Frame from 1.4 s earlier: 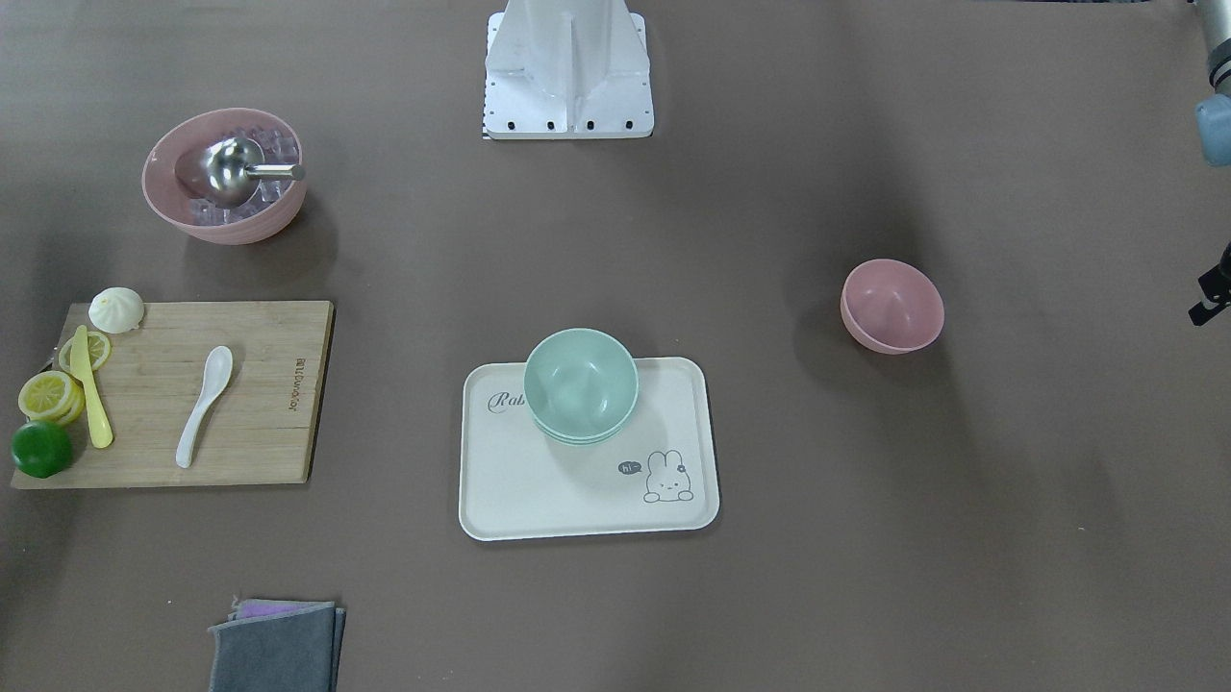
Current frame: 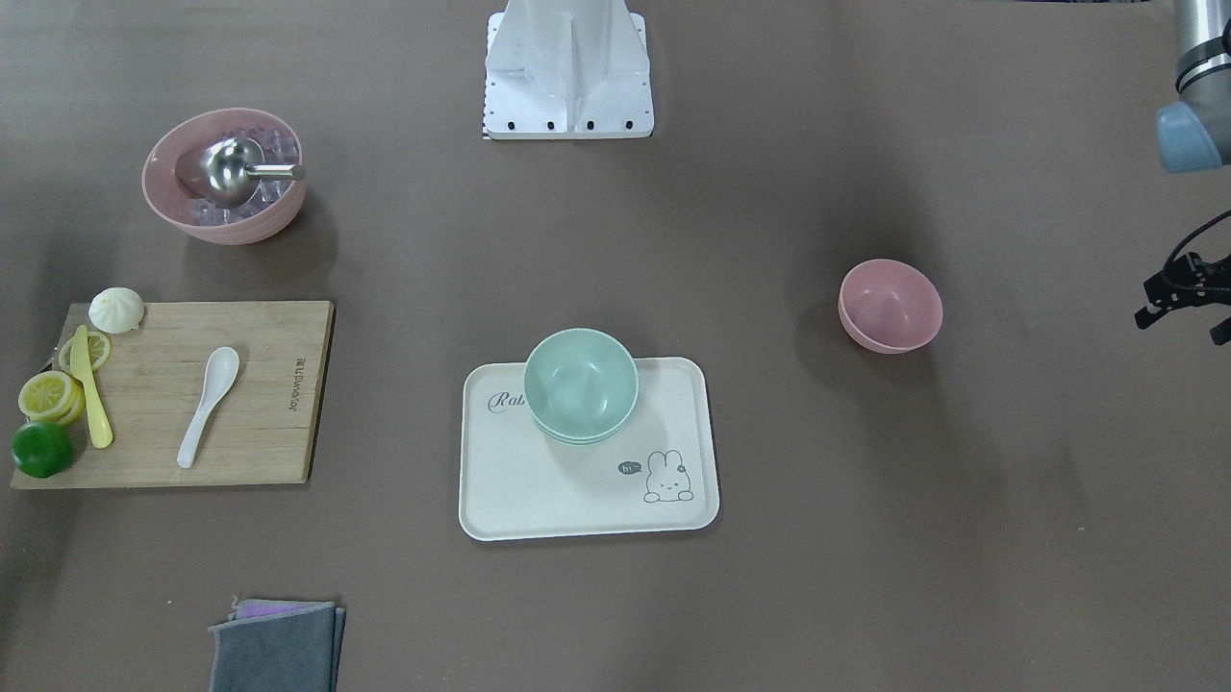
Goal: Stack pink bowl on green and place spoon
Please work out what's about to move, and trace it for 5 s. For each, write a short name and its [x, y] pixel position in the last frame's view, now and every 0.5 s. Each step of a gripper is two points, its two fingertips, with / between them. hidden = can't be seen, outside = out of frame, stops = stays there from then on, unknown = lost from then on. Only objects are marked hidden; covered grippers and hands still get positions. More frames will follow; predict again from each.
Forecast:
small pink bowl: [891, 308] [891, 308] [891, 308] [878, 308] [833, 308] [788, 309] [703, 320] [602, 343] [579, 376] stops
white spoon: [208, 402] [208, 402] [208, 402] [208, 402] [208, 402] [208, 402] [208, 402] [209, 402] [216, 403] [317, 402] [438, 399]
robot's left gripper: [1210, 339]/[1140, 323] [1184, 345]/[1114, 328] [1045, 331]/[980, 315] [962, 312]/[906, 296] [934, 311]/[905, 303] [866, 308]/[864, 307] [745, 329]/[742, 328] [653, 343]/[650, 343] [630, 360]/[626, 359] [651, 365]/[597, 360] [810, 341]/[740, 330]
robot's right gripper: outside outside outside [21, 413]/outside [34, 414]/outside [78, 409]/[1, 425] [207, 406]/[141, 407] [247, 407]/[188, 403] [231, 411]/[217, 410] [235, 416]/[230, 416] [376, 422]/[371, 421]

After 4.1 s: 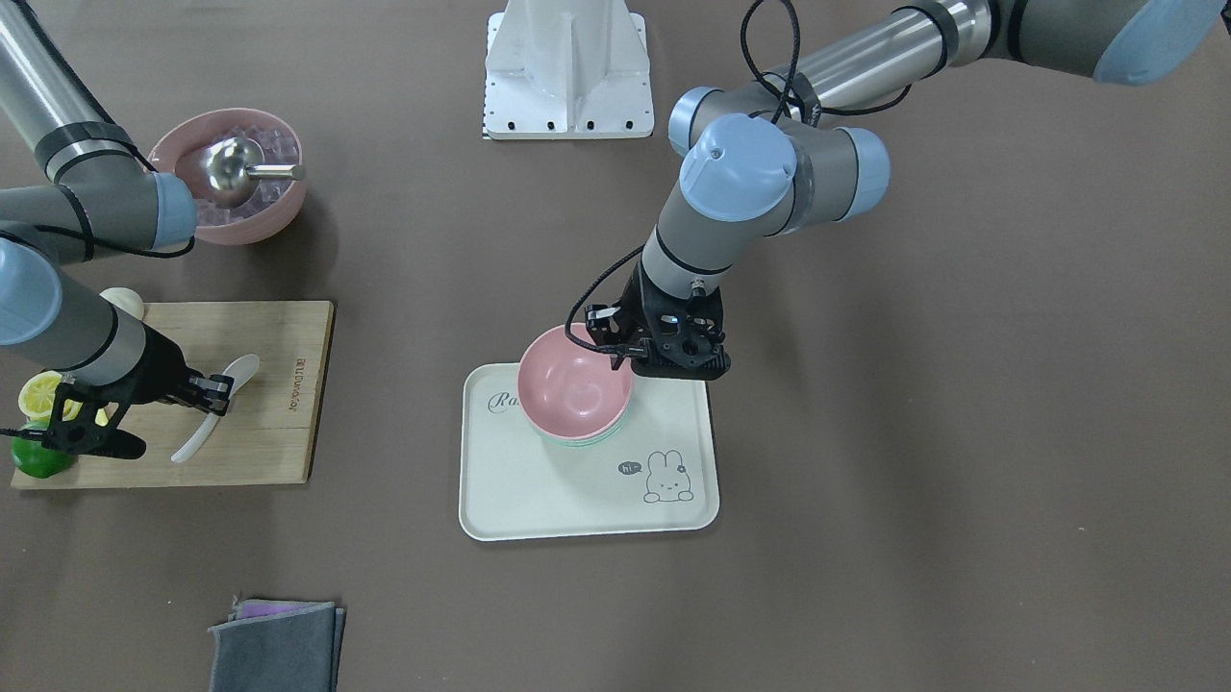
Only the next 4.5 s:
white spoon: [217, 404] [339, 401] [460, 399] [525, 399] [542, 401] [559, 403] stops
robot's left gripper: [629, 362]/[621, 362] [663, 363]/[599, 357] [845, 337]/[776, 325] [924, 332]/[856, 318] [935, 334]/[867, 321] [1000, 333]/[931, 320] [1122, 310]/[1051, 292] [1227, 306]/[1155, 288] outside/[1191, 306] outside/[1196, 311]
robot's right gripper: [228, 411]/[221, 410] [243, 420]/[238, 419] [420, 417]/[415, 416] [581, 401]/[576, 399] [555, 403]/[509, 393] [263, 439]/[198, 430] outside outside stops

